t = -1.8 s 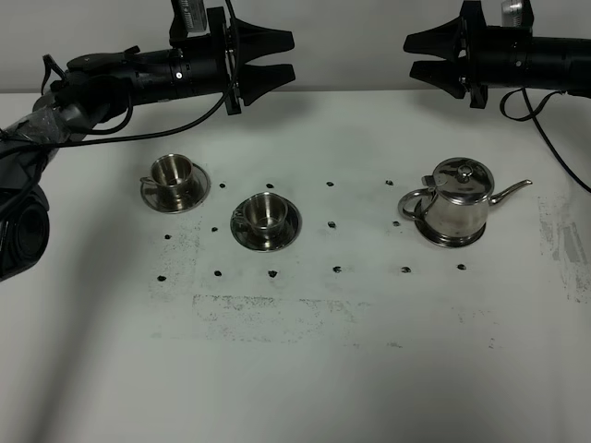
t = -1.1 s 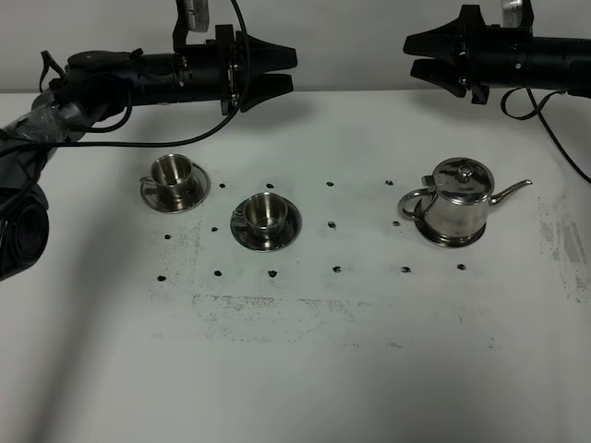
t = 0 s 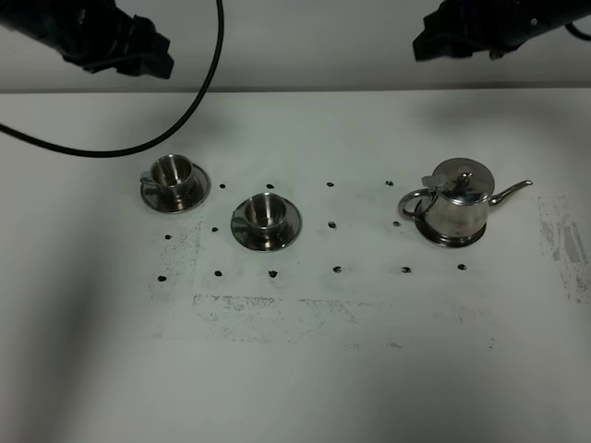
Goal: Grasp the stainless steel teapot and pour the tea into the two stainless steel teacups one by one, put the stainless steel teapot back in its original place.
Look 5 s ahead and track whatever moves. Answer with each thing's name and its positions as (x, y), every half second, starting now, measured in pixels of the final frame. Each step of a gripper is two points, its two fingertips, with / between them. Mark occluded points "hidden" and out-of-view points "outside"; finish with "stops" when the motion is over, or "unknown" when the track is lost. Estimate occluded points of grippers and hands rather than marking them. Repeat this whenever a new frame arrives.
left gripper: (169, 44)/(172, 66) (79, 111)/(75, 136) outside outside outside outside outside outside outside outside outside
right gripper: (424, 28)/(416, 50) (418, 56)/(409, 78) (410, 71)/(401, 93) (397, 81)/(388, 105) (390, 90)/(381, 115) (386, 101)/(378, 126) (384, 111)/(376, 135) (384, 111)/(376, 135) (384, 111)/(376, 135) (382, 123)/(375, 146) (381, 146)/(377, 168)

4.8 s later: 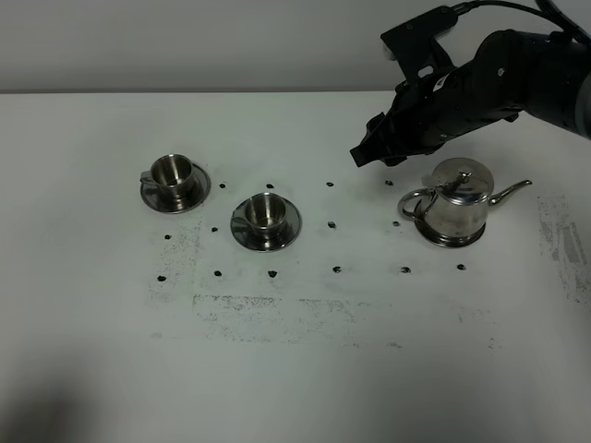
stainless steel teapot: (459, 199) (459, 199) (460, 200) (466, 202) (469, 202) stops
round steel teapot saucer: (450, 220) (450, 220) (451, 220) (457, 222) (459, 224) (460, 226) stops
right gripper: (380, 135)/(375, 157) (382, 163)/(380, 183) (387, 191)/(386, 209) (400, 212)/(395, 229) (411, 234)/(399, 251) (417, 239)/(405, 255) (406, 234)/(398, 250) (409, 248)/(408, 266) (432, 257)/(429, 275) (453, 260)/(450, 278) (472, 261)/(469, 280)

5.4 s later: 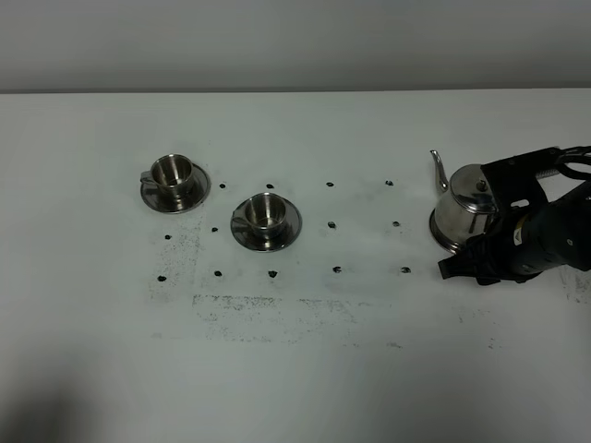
stainless steel teapot: (472, 206) (472, 206) (472, 206) (472, 206) (472, 206) (472, 206) (472, 206) (472, 206) (473, 199) (475, 189) (476, 179)
right gripper: (489, 261)/(486, 281) (491, 259)/(488, 278) (519, 234)/(514, 251) (521, 216)/(514, 231) (515, 212)/(505, 226) (516, 215)/(506, 230) (514, 220)/(503, 234) (510, 225)/(502, 235) (510, 221)/(504, 229) (513, 211)/(507, 219) (517, 201)/(511, 208)

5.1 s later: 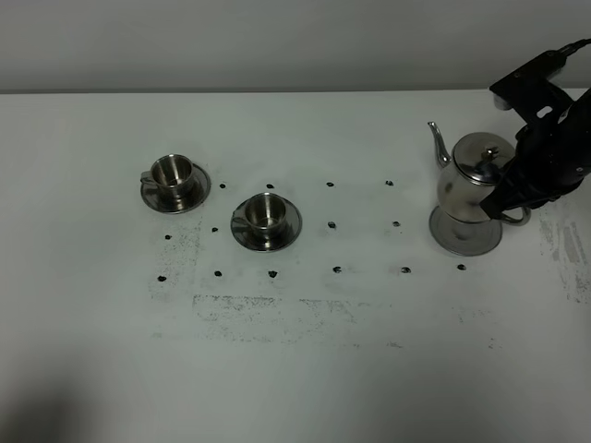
stainless steel teapot: (477, 177) (403, 150) (314, 132) (261, 130) (244, 132) (238, 129) (237, 125) (235, 123) (234, 120) (232, 117) (229, 113)
right gripper: (517, 199)/(512, 207) (450, 164)/(446, 172) (364, 140)/(360, 147) (310, 132)/(307, 140) (293, 130)/(292, 138) (287, 122)/(286, 129) (283, 113)/(284, 121) (281, 107)/(281, 114) (276, 101)/(277, 108) (271, 94)/(272, 102) (265, 89)/(268, 96)

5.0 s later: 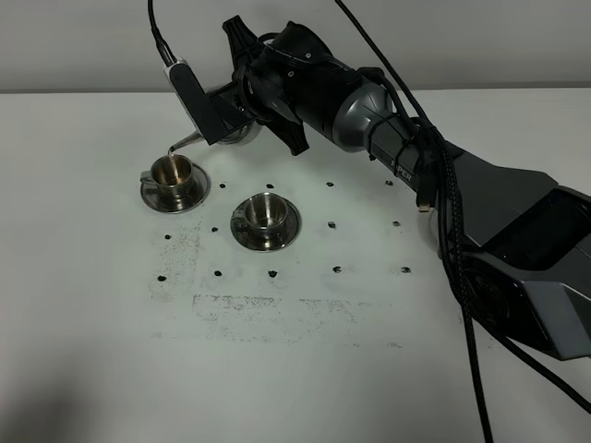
right gripper: (265, 89)/(268, 95) (263, 91)/(266, 98) (260, 96)/(263, 103) (258, 95)/(261, 101) (257, 93)/(260, 99) (256, 91)/(259, 98) (255, 90)/(258, 96) (255, 90)/(258, 96) (254, 92)/(257, 98) (254, 95)/(257, 101) (263, 96)/(265, 103)

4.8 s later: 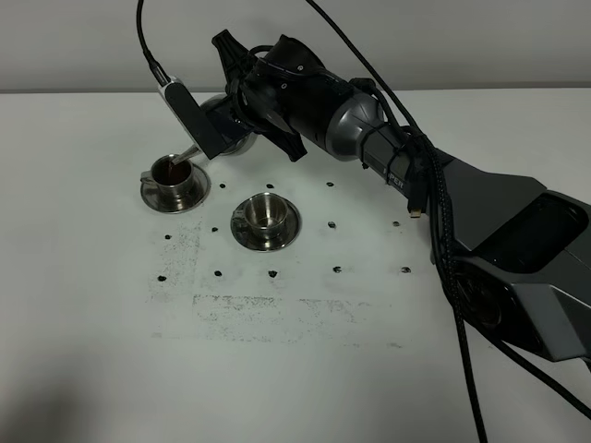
stainless steel teapot: (226, 126) (220, 110) (213, 194) (181, 205) (177, 217) (182, 218) (186, 222) (196, 212) (223, 183) (261, 171) (300, 158)
right gripper: (261, 100)/(264, 106) (265, 93)/(267, 100) (265, 191)/(264, 198) (227, 233)/(221, 240) (216, 246)/(209, 253) (218, 246)/(212, 252) (222, 248)/(215, 255) (236, 239)/(230, 246) (270, 205)/(265, 212) (308, 176)/(306, 183) (346, 146)/(347, 154)

